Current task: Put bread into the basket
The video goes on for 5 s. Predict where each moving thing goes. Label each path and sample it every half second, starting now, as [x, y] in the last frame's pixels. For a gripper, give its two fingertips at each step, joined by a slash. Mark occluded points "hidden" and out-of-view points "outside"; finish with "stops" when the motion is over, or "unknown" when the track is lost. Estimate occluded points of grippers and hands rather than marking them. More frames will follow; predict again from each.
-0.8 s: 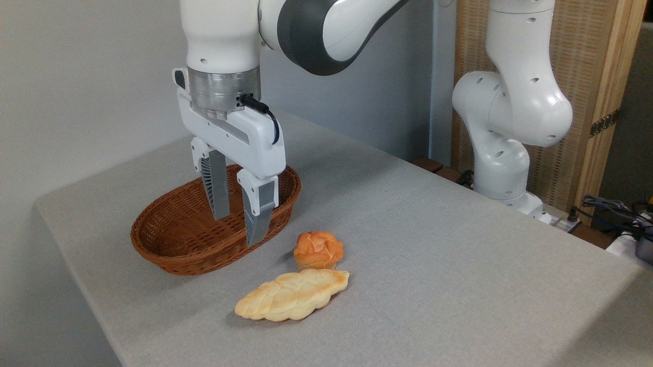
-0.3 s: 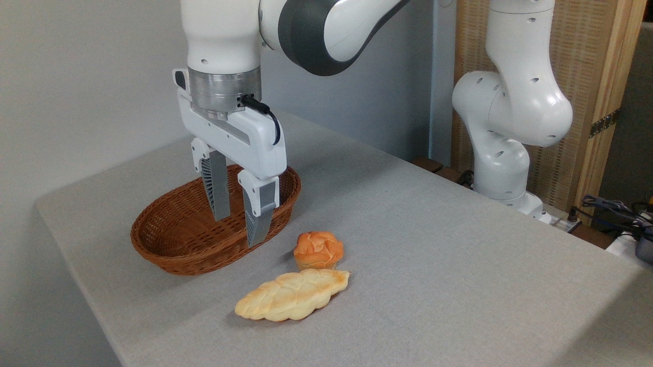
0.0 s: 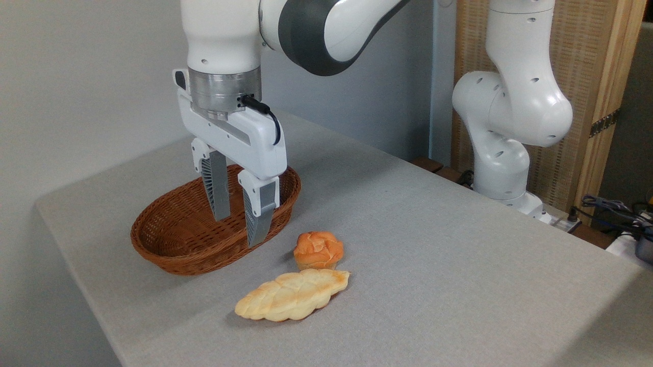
robot gripper: [221, 218]/[256, 244] [225, 221]/[259, 247] [251, 248]/[282, 275] [273, 272]/[300, 299] [277, 279]/[302, 305] [279, 281]/[303, 307] [280, 283]/[305, 309] [281, 284]/[308, 312] [281, 284]/[308, 313] [284, 288]/[305, 311] [273, 284]/[292, 304]

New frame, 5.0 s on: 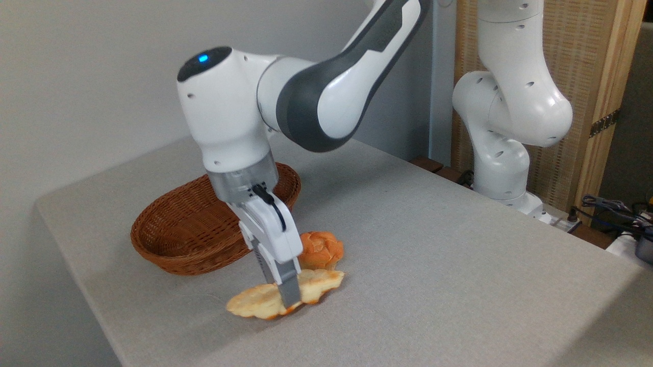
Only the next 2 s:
long pale braided bread: [285, 295] [240, 250] [227, 238] [223, 234] [218, 230]
robot gripper: [273, 284]/[292, 304] [230, 239]/[248, 259] [216, 220]/[236, 241] [209, 207]/[232, 229] [202, 195]/[227, 217]

